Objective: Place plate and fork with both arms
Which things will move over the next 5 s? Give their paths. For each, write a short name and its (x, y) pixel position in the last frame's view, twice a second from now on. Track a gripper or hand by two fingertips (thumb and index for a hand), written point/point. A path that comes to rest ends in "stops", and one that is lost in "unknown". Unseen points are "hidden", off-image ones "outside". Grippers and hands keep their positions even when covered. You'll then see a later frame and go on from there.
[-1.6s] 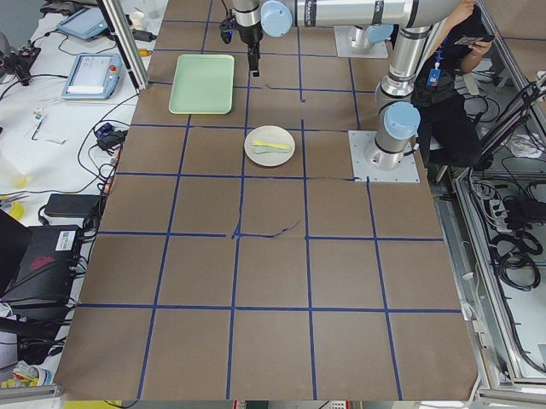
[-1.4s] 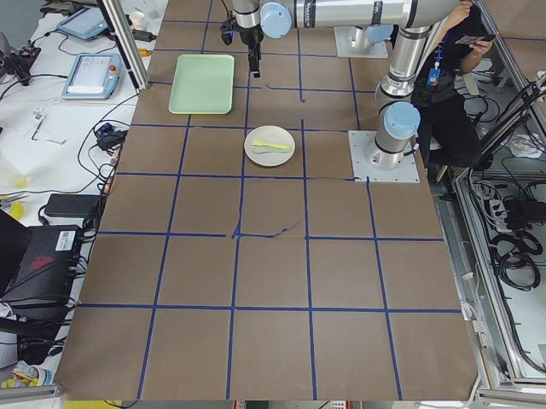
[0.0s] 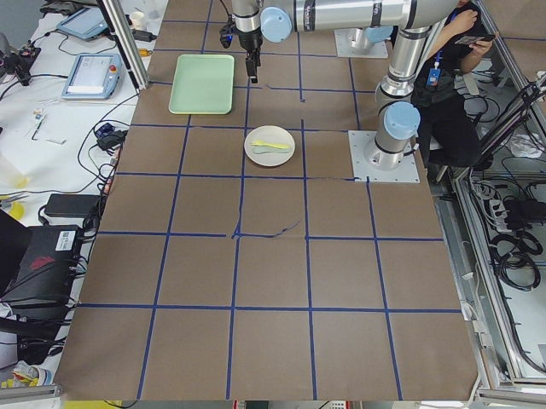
white round plate: (270, 146) (270, 146) (270, 146) (270, 146) (270, 146) (270, 146) (270, 146) (266, 145) (261, 144) (252, 137) (231, 109)
yellow plastic fork: (270, 145) (270, 145) (270, 145) (270, 145) (270, 145) (270, 145) (270, 145) (267, 144) (262, 144) (258, 143) hidden
pale green spoon: (270, 152) (270, 152) (270, 152) (270, 152) (270, 152) (270, 152) (270, 152) (267, 151) (262, 150) (258, 149) hidden
human hand on the left: (469, 12)/(477, 12) (469, 10)/(477, 10) (467, 10)/(474, 8) (465, 10)/(471, 7) (464, 8)/(470, 5) stops
robot's left gripper: (255, 83)/(258, 67) (256, 78)/(258, 62) (261, 72)/(262, 56) (261, 78)/(262, 62) (254, 114)/(253, 98) (257, 161)/(254, 141) (269, 170)/(266, 152) (270, 174)/(269, 158) (267, 170)/(266, 166) (250, 160)/(250, 158) (222, 121)/(221, 120)
robot's right gripper: outside outside outside outside (254, 4)/outside (252, 7)/outside stops

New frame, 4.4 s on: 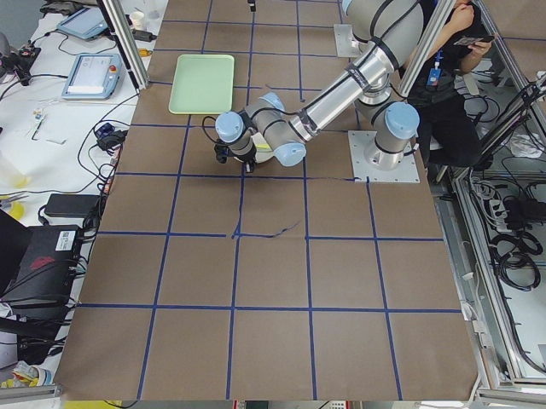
white round plate: (257, 143) (233, 112) hidden hidden (210, 78) (210, 78) hidden hidden hidden hidden hidden
robot's left gripper: (254, 164)/(254, 163) (228, 130)/(228, 129) (207, 100)/(206, 99) (205, 93)/(205, 92) (210, 92)/(210, 91) (203, 97)/(204, 81) (199, 113)/(203, 94) (206, 130)/(210, 110) (209, 132)/(213, 113) stops
robot's right gripper: (253, 10)/outside (252, 10)/outside (252, 11)/outside (252, 11)/outside (252, 11)/outside (242, 11)/(245, 1) (222, 27)/(223, 16) (211, 52)/(212, 44) (211, 72)/(211, 66) (212, 79)/(212, 73) (210, 78)/(210, 72)

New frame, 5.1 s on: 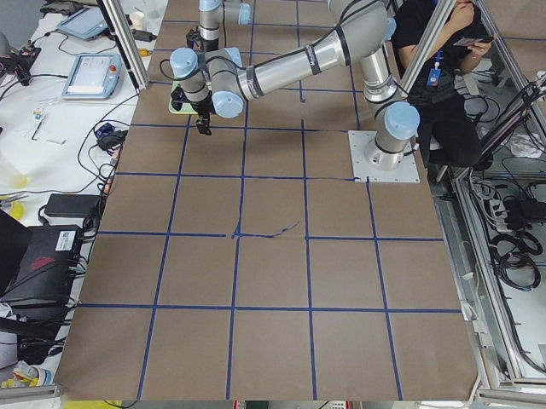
robot's left gripper: (209, 134)/(214, 115) (210, 134)/(214, 115) (210, 135)/(214, 115) (210, 135)/(214, 115) (210, 135)/(214, 115) (210, 135)/(214, 115) (209, 134)/(213, 115) (210, 134)/(214, 115) (211, 135)/(215, 115) (211, 133)/(215, 114) (211, 122)/(215, 103)
robot's right gripper: (209, 78)/(209, 71) (209, 78)/(209, 71) (209, 79)/(209, 72) (210, 80)/(210, 74) (210, 79)/(210, 76) (208, 74)/(208, 72) (202, 62)/(203, 60) (201, 52)/(201, 50) (202, 59)/(202, 57) (203, 60)/(204, 54) (215, 44)/(217, 33)

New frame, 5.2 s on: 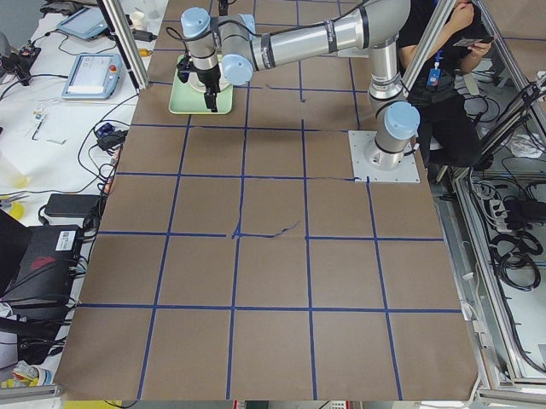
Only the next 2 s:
robot's left gripper: (215, 112)/(218, 93) (232, 88)/(232, 70) (242, 83)/(241, 66) (255, 79)/(254, 63) (261, 75)/(258, 60)
robot's right gripper: (224, 29)/(225, 18) (251, 3)/outside outside stops

